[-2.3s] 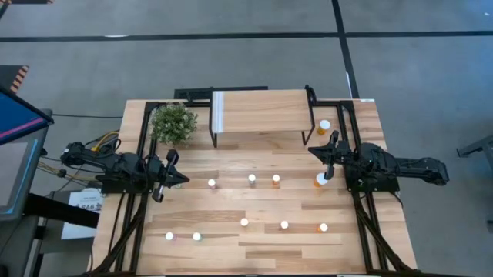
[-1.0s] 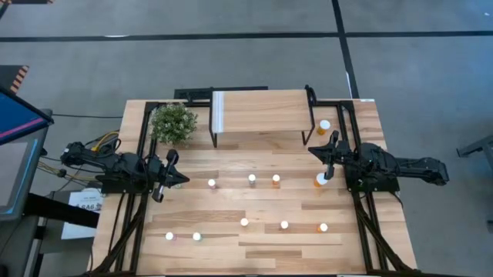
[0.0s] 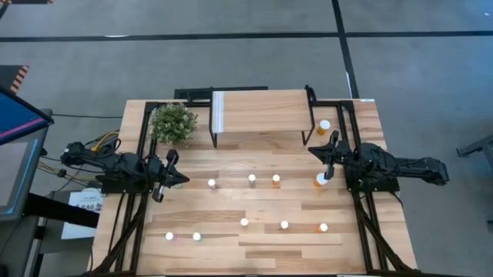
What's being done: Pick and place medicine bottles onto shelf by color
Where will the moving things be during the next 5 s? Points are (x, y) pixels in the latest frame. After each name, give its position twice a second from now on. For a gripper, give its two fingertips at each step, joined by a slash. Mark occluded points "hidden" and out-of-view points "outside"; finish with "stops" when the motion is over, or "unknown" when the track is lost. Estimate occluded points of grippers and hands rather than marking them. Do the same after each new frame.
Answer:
robot's left gripper: (189, 181)/(189, 181) (189, 181)/(189, 181) (189, 181)/(189, 181) (189, 181)/(189, 181) (189, 181)/(189, 181) (189, 181)/(189, 181) (189, 181)/(189, 181) (189, 181)/(189, 181) (189, 181)/(189, 181) (190, 178)/(190, 178) (187, 164)/(187, 164)

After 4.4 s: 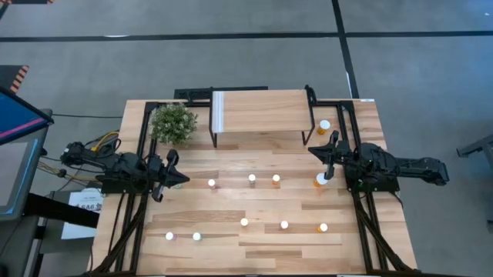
small green bottle with white cap: (176, 184) (176, 184) (176, 184) (176, 184) (176, 184) (176, 184) (176, 184) (176, 184) (176, 184) (178, 183) (186, 176)
robot's left gripper: (190, 180)/(190, 180) (188, 166)/(188, 166) (186, 158)/(186, 158) (186, 157)/(186, 158) (178, 166)/(181, 172) (174, 176)/(177, 184) (173, 178)/(177, 189) (172, 178)/(177, 188) (173, 179)/(177, 187) (175, 181)/(177, 186) (184, 175)/(186, 179)

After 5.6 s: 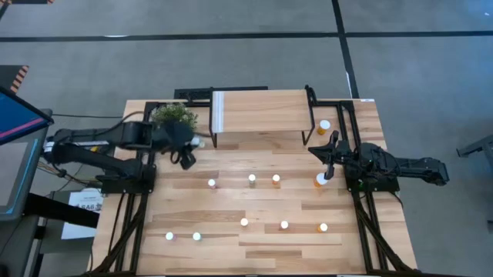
small green bottle with white cap: (198, 142) (210, 119) (223, 103) (222, 97) (221, 94) (222, 95) hidden (225, 98) stops
robot's left gripper: (195, 139)/(197, 144) (208, 117)/(210, 122) (222, 100)/(224, 105) (218, 93)/(221, 98) (219, 93)/(222, 97) (220, 95)/(222, 99) (220, 94)/(223, 99) (221, 96)/(224, 100) (223, 99)/(226, 104) (221, 100)/(223, 105) (216, 98)/(219, 103)

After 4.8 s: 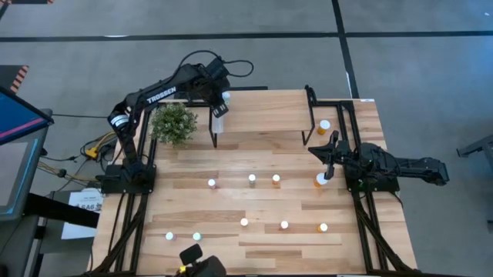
robot's left gripper: (217, 100)/(220, 105) (215, 92)/(217, 97) (214, 96)/(215, 99) (210, 115)/(210, 115) (205, 140)/(205, 140) (195, 150)/(195, 150) (203, 155)/(203, 155) (206, 152)/(206, 152) (206, 140)/(206, 140) (206, 138)/(206, 138) (206, 136)/(206, 136)
robot's right gripper: (308, 150)/(308, 148) (308, 150)/(308, 148) (308, 150)/(308, 148) (308, 150)/(308, 148) (308, 150)/(308, 148) (308, 150)/(308, 148) (308, 150)/(308, 148) (308, 150)/(308, 148) (308, 149)/(309, 148) (318, 139)/(318, 138) (328, 122)/(330, 119)

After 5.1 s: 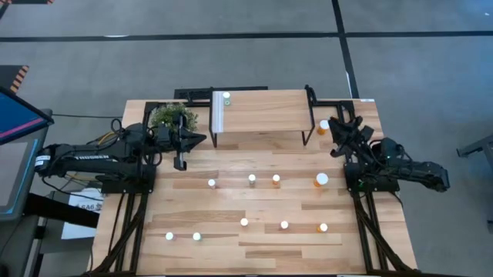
large orange bottle with white cap: (324, 127) (324, 127) (324, 127) (324, 127) (323, 127) (323, 127) hidden hidden (327, 138) (330, 138) (332, 136)
robot's right gripper: (329, 119)/(332, 116) (331, 114)/(337, 108) (326, 112)/(336, 109) (325, 122)/(336, 120) (324, 126)/(335, 123) (323, 123)/(333, 121) (319, 123)/(329, 122) (318, 126)/(328, 125) (315, 127)/(324, 124) (323, 129)/(334, 125) (325, 122)/(336, 119)

